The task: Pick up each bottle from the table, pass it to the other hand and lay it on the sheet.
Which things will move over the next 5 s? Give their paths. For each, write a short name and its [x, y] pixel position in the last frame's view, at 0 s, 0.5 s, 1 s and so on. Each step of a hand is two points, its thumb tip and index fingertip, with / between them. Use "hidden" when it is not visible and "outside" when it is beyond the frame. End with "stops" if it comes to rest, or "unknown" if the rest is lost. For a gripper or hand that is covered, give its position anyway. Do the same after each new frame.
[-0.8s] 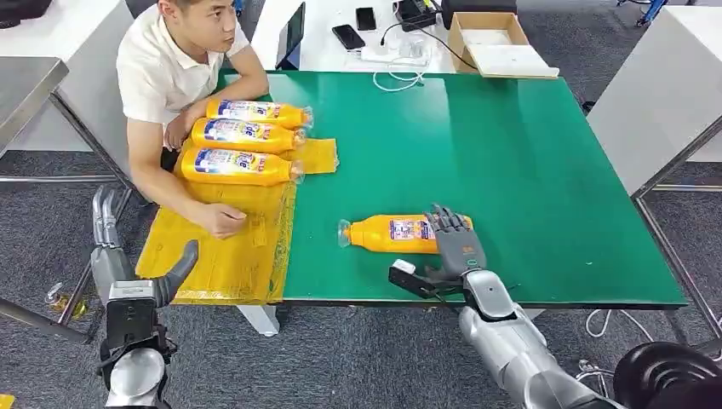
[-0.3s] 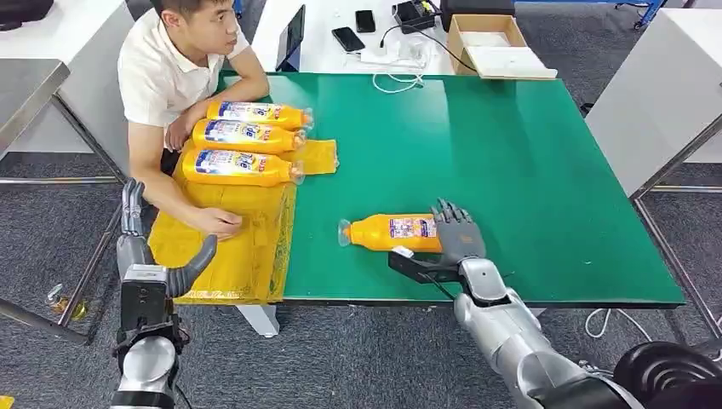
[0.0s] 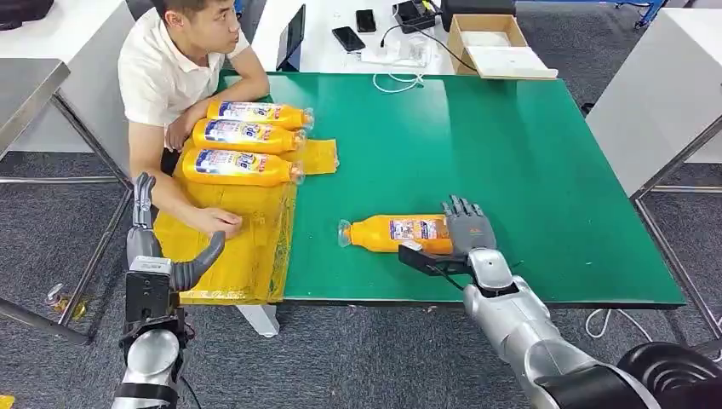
orange detergent bottle: [408, 234] [410, 232] [405, 232] [381, 226] [346, 229] [307, 243] [256, 262] [241, 259] [220, 252] [196, 235] [215, 236]
left robot hand: [220, 233]/[150, 176] [225, 231]/[156, 175] [230, 233]/[164, 175] [248, 256]/[198, 198] [270, 279]/[230, 221] [287, 291]/[248, 228] [291, 289]/[256, 217] [281, 283]/[260, 221] [263, 270]/[249, 221] [230, 244]/[209, 211] [233, 250]/[225, 213]
right robot hand: [432, 263]/[444, 203] [437, 257]/[450, 208] [436, 256]/[448, 216] [414, 264]/[426, 219] [385, 275]/[395, 223] [358, 287]/[360, 230] [325, 304]/[314, 242] [303, 311]/[296, 244] [285, 323]/[281, 249] [280, 340]/[280, 257] [302, 328]/[298, 242]
human hand on the left: [240, 219]/[236, 228] [241, 219]/[236, 228] [240, 219]/[234, 228] [215, 220]/[207, 231] [213, 154]/[209, 165] [243, 65]/[247, 74] [283, 63]/[290, 74] stops
human hand on the right: [182, 138]/[171, 149] [182, 138]/[172, 150] [181, 139]/[171, 151] [179, 136]/[170, 149] [194, 99]/[187, 103] [218, 54]/[215, 50] [231, 63]/[238, 77] stops

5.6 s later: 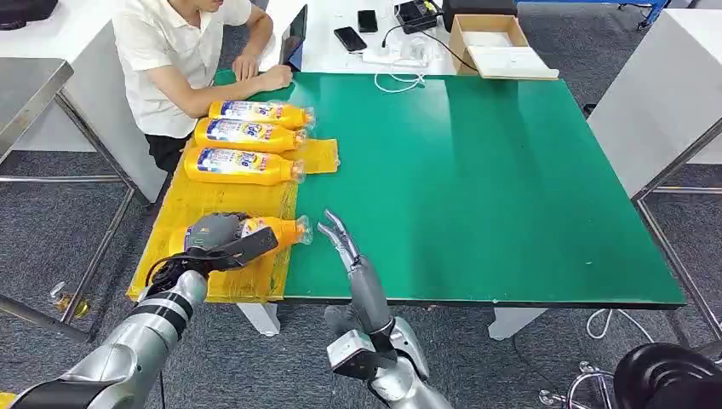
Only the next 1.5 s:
left robot hand: [237, 258]/[244, 216] [270, 248]/[259, 195] [247, 245]/[210, 200] [259, 255]/[203, 190]
right robot hand: [329, 313]/[319, 225] [340, 309]/[336, 225] [362, 312]/[369, 228] [372, 308]/[419, 222]

